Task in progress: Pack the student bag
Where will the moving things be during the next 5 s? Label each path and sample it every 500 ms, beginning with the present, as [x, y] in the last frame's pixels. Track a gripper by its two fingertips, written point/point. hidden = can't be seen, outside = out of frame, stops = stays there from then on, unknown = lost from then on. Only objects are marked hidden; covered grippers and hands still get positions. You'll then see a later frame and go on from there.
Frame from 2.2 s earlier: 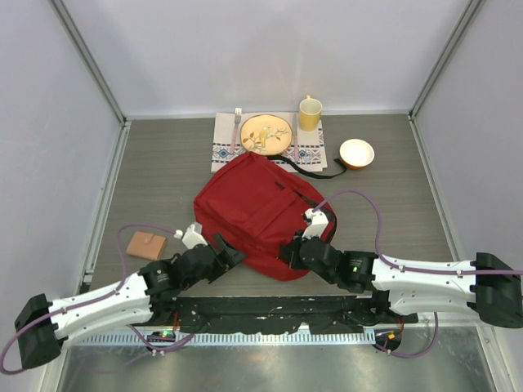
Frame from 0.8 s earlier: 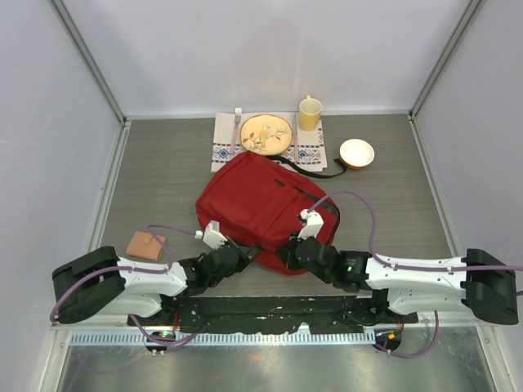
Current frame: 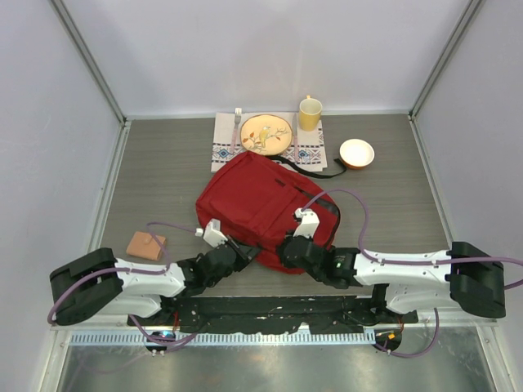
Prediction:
red backpack: [266, 212] [266, 212] [265, 211] [255, 210] [250, 211] [250, 212] [250, 212] [250, 212] [249, 213] [248, 214] [246, 216]
robot's left gripper: [259, 248]/[259, 248] [261, 248]/[261, 248] [260, 249]/[260, 249] [238, 240]/[238, 240] [221, 248]/[231, 240] [221, 237]/[240, 235] [254, 247]/[271, 264] [272, 245]/[286, 265] [281, 258]/[281, 258] [270, 259]/[270, 259] [246, 256]/[254, 262]
robot's right gripper: [277, 250]/[280, 249] [276, 249]/[282, 249] [280, 247]/[280, 247] [291, 247]/[291, 247] [291, 246]/[291, 246] [289, 246]/[289, 246] [291, 245]/[291, 245] [292, 245]/[292, 245] [291, 245]/[291, 245] [303, 239]/[303, 239] [305, 238]/[305, 238]

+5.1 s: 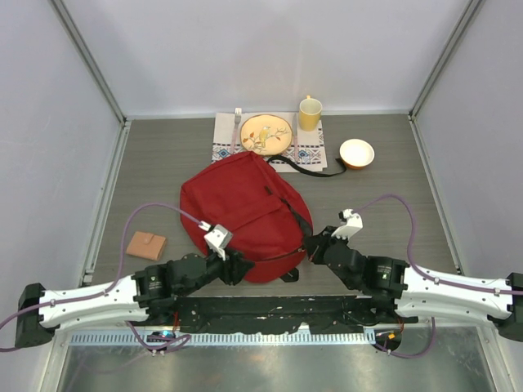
red backpack: [246, 216] [246, 217] [247, 217] [249, 223] [250, 231] [248, 233] stops
robot's left gripper: [245, 254]/[254, 262] [270, 249]/[283, 262] [290, 262]/[293, 266] [284, 276]/[284, 276] [267, 286]/[267, 286] [243, 265]/[254, 272] [257, 257]/[281, 276] [277, 245]/[301, 261] [294, 271]/[294, 271] [287, 274]/[287, 274] [274, 270]/[275, 270]

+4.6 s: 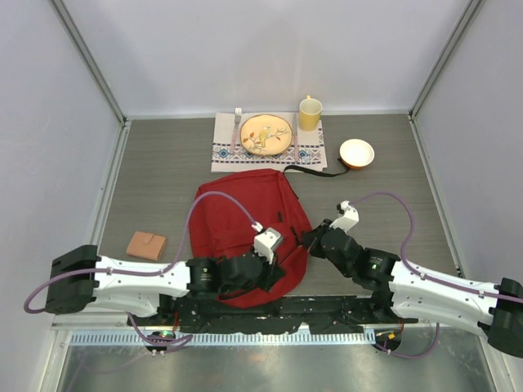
red backpack: [249, 237] [245, 236] [243, 235] [243, 228] [245, 233] [253, 246] stops
robot's left gripper: [285, 273]/[285, 273] [274, 270]/[274, 270] [269, 268]/[269, 268] [261, 247]/[261, 247] [277, 276]/[277, 276] [296, 294]/[296, 294] [299, 298]/[300, 298] [270, 284]/[274, 287] [271, 268]/[291, 286] [285, 262]/[300, 271] [296, 273]/[296, 273]
robot's right gripper: [304, 234]/[304, 234] [298, 228]/[298, 228] [289, 220]/[289, 220] [296, 210]/[296, 210] [302, 229]/[302, 229] [305, 238]/[305, 238] [308, 237]/[308, 237] [301, 234]/[301, 234] stops

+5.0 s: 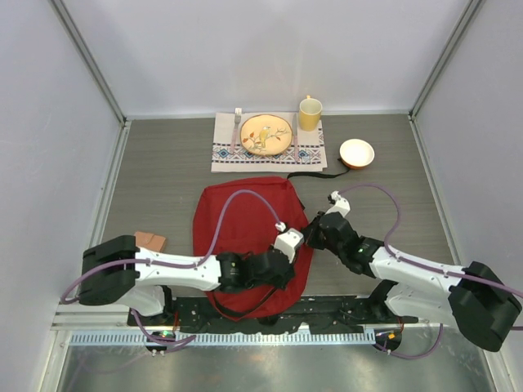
red backpack: [252, 247] [252, 247] [252, 242] [253, 243] [263, 238] [275, 232] [277, 233] stops
robot's left gripper: [295, 275]/[295, 275] [294, 277]/[294, 277] [287, 259]/[288, 260] [268, 249]/[290, 266] [228, 239]/[256, 246] [218, 226]/[247, 229] [238, 212]/[266, 217] [239, 213]/[267, 214] [237, 212]/[263, 209] [226, 215]/[252, 209] [224, 214]/[250, 207]
robot's right gripper: [302, 230]/[302, 230] [302, 227]/[302, 227] [310, 214]/[310, 214] [309, 204]/[326, 213] [303, 221]/[304, 221] [321, 204]/[321, 204] [330, 215]/[330, 215] [324, 200]/[336, 212] [338, 188]/[354, 203] [329, 200]/[346, 214] [327, 202]/[345, 215]

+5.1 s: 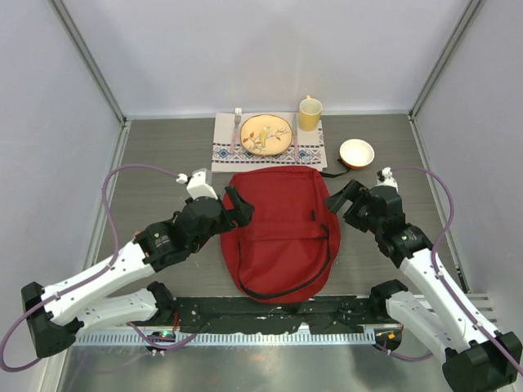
red backpack: [280, 234] [280, 234] [279, 234] [278, 234] [278, 234] [276, 234] [273, 232] stops
robot's left gripper: [227, 213]/[253, 206] [265, 187]/[295, 186] [287, 197]/[315, 198] [275, 209]/[303, 212] [272, 212]/[300, 215] [275, 215]/[302, 218] [285, 211]/[310, 213] [297, 207]/[311, 207] [298, 207]/[309, 208] [298, 208]/[301, 209] [295, 209]/[295, 209]
robot's right gripper: [326, 200]/[345, 213] [327, 210]/[344, 222] [330, 215]/[342, 225] [316, 229]/[327, 238] [326, 218]/[343, 230] [323, 229]/[324, 230] [316, 216]/[316, 216] stops

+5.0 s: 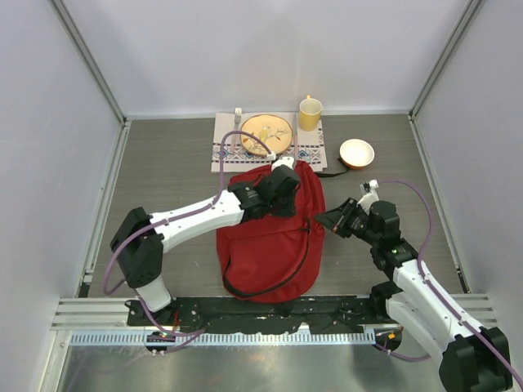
robot's left gripper: [293, 209]/[293, 209] [286, 207]/[286, 207] [291, 206]/[291, 206] [292, 207]/[292, 207] [292, 207]/[292, 207] [292, 208]/[292, 208] [292, 208]/[292, 208] [276, 211]/[276, 211] [227, 216]/[227, 216] [205, 220]/[231, 216] [189, 220]/[217, 213]
robot's right gripper: [316, 216]/[317, 216] [318, 212]/[326, 218] [314, 203]/[323, 206] [301, 215]/[309, 218] [302, 215]/[312, 219] [299, 220]/[309, 223] [303, 222]/[303, 222] [309, 221]/[309, 221] [309, 222]/[309, 222] [308, 218]/[321, 224] [310, 221]/[324, 226]

